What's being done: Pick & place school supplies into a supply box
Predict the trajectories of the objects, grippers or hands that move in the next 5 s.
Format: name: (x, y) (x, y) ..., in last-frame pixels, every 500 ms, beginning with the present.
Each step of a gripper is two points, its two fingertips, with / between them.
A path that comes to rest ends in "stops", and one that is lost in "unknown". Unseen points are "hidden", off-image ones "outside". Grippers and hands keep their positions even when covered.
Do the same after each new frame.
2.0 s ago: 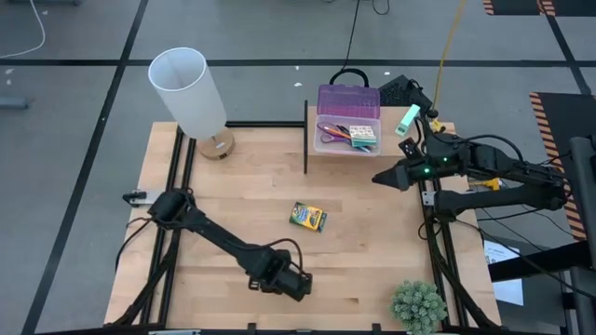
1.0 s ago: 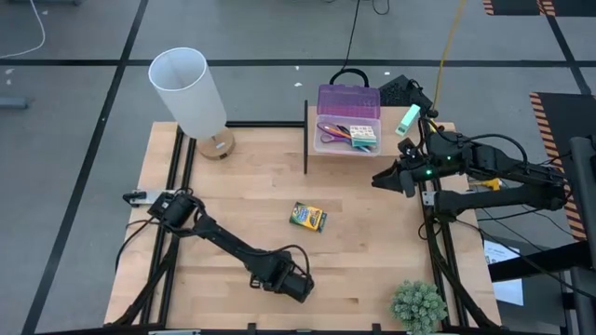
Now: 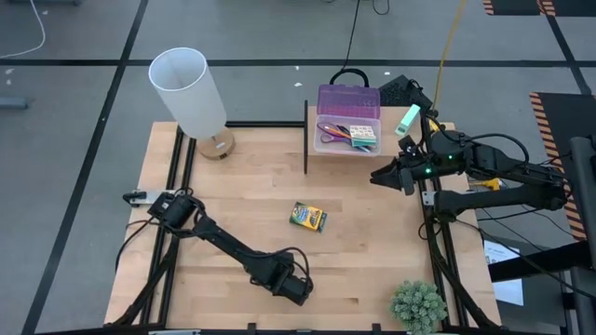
small yellow eraser: hidden hidden hidden hidden (326, 173) (323, 130) (320, 106) (323, 105) (329, 121) hidden hidden
robot's left gripper: (286, 281)/(291, 283) (294, 279)/(299, 280) (306, 257)/(311, 258) (318, 221)/(322, 222) (327, 177)/(331, 178) (322, 132)/(325, 134) (315, 93)/(319, 94) (321, 108)/(325, 110) (326, 126)/(330, 128) (323, 138)/(327, 139) (321, 138)/(325, 139)
robot's right gripper: (371, 180)/(371, 175) (371, 180)/(371, 175) (370, 180)/(371, 175) (370, 181)/(371, 174) (367, 174)/(369, 168) (366, 173)/(368, 169) (365, 169)/(368, 165) stops

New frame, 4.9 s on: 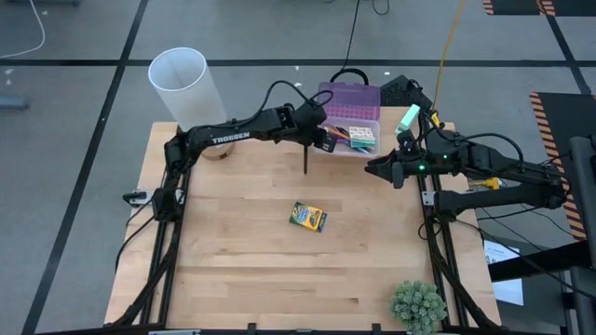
robot's left gripper: (321, 137)/(325, 139) (320, 137)/(327, 139) (318, 132)/(328, 135) (313, 124)/(321, 128) (297, 153)/(302, 161) (294, 197)/(292, 208) (291, 202)/(286, 215) (304, 196)/(295, 220) (300, 199)/(291, 222) (302, 198)/(294, 221) (302, 193)/(296, 216)

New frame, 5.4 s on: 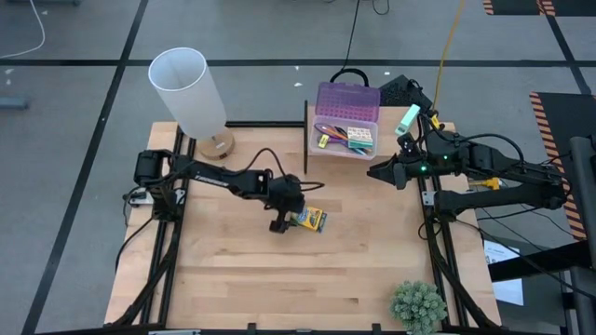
yellow crayon box: (308, 217) (308, 217) (308, 217) (307, 218) (307, 218) (307, 218) (309, 216) (308, 204) (310, 183) (316, 152) (327, 124)
robot's left gripper: (303, 204)/(296, 226) (302, 201)/(295, 223) (302, 204)/(295, 226) (300, 206)/(293, 228) (301, 206)/(295, 227) (301, 208)/(296, 225) (302, 208)/(297, 226) (303, 195)/(300, 215) (300, 178)/(298, 200) (304, 147)/(307, 171) (307, 112)/(318, 135)
robot's right gripper: (367, 172)/(370, 169) (367, 172)/(370, 168) (367, 172)/(370, 168) (367, 172)/(370, 168) (367, 172)/(370, 168) (367, 172)/(370, 168) (367, 172)/(370, 168) (367, 172)/(370, 167) (370, 171)/(372, 166) (380, 163)/(381, 158) (381, 160)/(383, 154)

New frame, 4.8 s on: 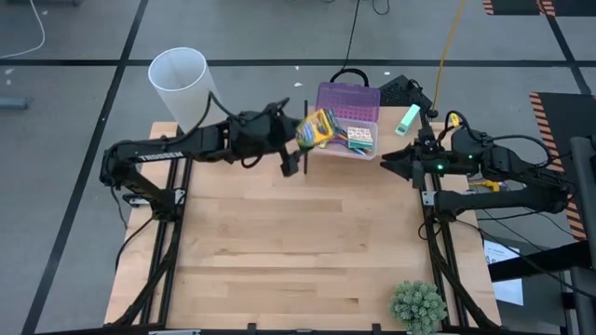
yellow crayon box: (318, 128) (340, 118) (349, 126) (347, 144) (340, 149) stops
robot's left gripper: (305, 124)/(313, 148) (321, 108)/(333, 130) (337, 119)/(343, 143) (334, 136)/(333, 159) (330, 140)/(329, 163) (328, 141)/(327, 164) (328, 140)/(327, 163) stops
robot's right gripper: (381, 163)/(382, 157) (380, 158)/(382, 152) (380, 140)/(382, 142) (361, 146)/(367, 153) (344, 146)/(351, 151) (343, 147)/(348, 151) stops

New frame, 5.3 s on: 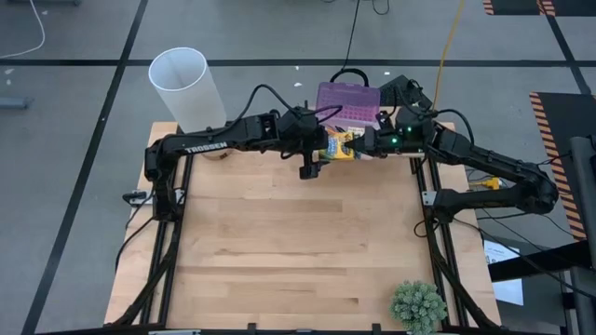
yellow crayon box: (339, 146) (340, 138) (341, 130) (336, 127) (331, 127) (331, 128) (331, 130) (332, 130) stops
robot's left gripper: (327, 135)/(328, 161) (322, 128)/(326, 155) (302, 126)/(308, 152) (299, 139)/(310, 162) (299, 143)/(310, 167) stops
robot's right gripper: (345, 143)/(347, 145) (347, 139)/(349, 141) (350, 128)/(351, 131) (338, 123)/(341, 126) (337, 124)/(340, 127) (336, 126)/(340, 128) (335, 125)/(340, 129) (336, 121)/(343, 128) (338, 121)/(344, 127) (343, 123)/(350, 129) (349, 122)/(356, 127)

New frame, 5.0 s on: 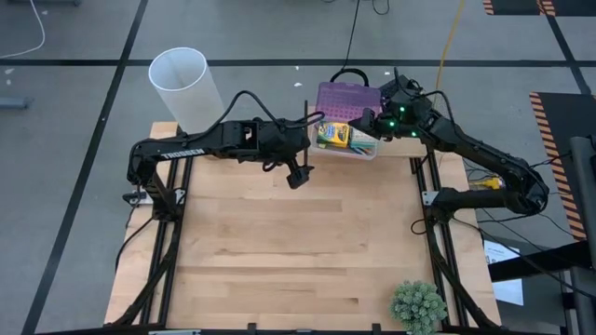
robot's left gripper: (303, 142)/(313, 167) (301, 137)/(311, 162) (293, 129)/(306, 154) (283, 135)/(287, 143) (290, 144)/(291, 144) (293, 158)/(293, 158) (272, 166)/(272, 166) (268, 166)/(268, 166) (268, 169)/(268, 169) (264, 168)/(265, 168) (261, 167)/(261, 167)
robot's right gripper: (349, 122)/(356, 127) (369, 126)/(374, 127) (379, 140)/(381, 138) (391, 147)/(391, 147) (405, 151)/(405, 151) (399, 154)/(399, 154) (384, 172)/(384, 172) (376, 181)/(376, 181) (375, 196)/(375, 196) (377, 197)/(377, 197) (373, 202)/(373, 202)

